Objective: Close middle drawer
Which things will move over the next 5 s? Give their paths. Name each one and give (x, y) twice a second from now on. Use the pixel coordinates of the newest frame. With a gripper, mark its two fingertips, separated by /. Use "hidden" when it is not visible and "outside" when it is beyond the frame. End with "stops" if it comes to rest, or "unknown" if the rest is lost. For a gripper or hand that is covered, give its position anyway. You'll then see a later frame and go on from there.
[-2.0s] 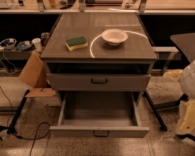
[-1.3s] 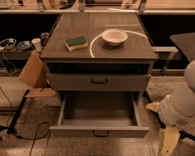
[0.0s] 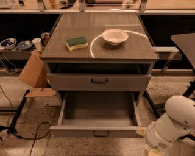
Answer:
gray drawer with black handle: (99, 115) (99, 115) (99, 115) (99, 115) (99, 115) (99, 115) (99, 113) (99, 112) (99, 110) (99, 109) (99, 107)
robot gripper: (136, 132)/(149, 155) (131, 134)/(140, 155) (126, 137)/(132, 155) (122, 139)/(124, 155) (121, 137)/(119, 153) (121, 134)/(117, 149) (121, 131)/(116, 145) (120, 128)/(115, 140) (118, 125)/(111, 136) (113, 121)/(106, 132) (109, 118)/(101, 128)

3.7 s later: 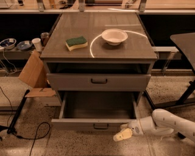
gray drawer with black handle: (99, 111) (99, 110) (99, 108) (99, 107) (99, 105) (100, 104) (100, 104) (100, 103) (100, 101) stops
robot gripper: (120, 127)/(114, 139) (116, 123)/(109, 135) (112, 120)/(105, 131) (109, 117)/(101, 126) (107, 114)/(99, 121) (105, 110)/(98, 116) (105, 109)/(99, 114) (106, 109)/(101, 113) (107, 108)/(102, 112) (108, 106)/(102, 110) (107, 105)/(101, 110)

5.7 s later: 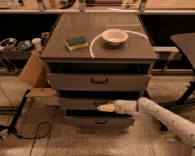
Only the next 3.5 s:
robot gripper: (105, 103)/(98, 108) (105, 103)/(96, 108) (103, 103)/(95, 108) (102, 102)/(94, 107) (101, 102)/(93, 107) (100, 102)/(92, 106) (100, 101)/(92, 106) (101, 102)/(93, 107)

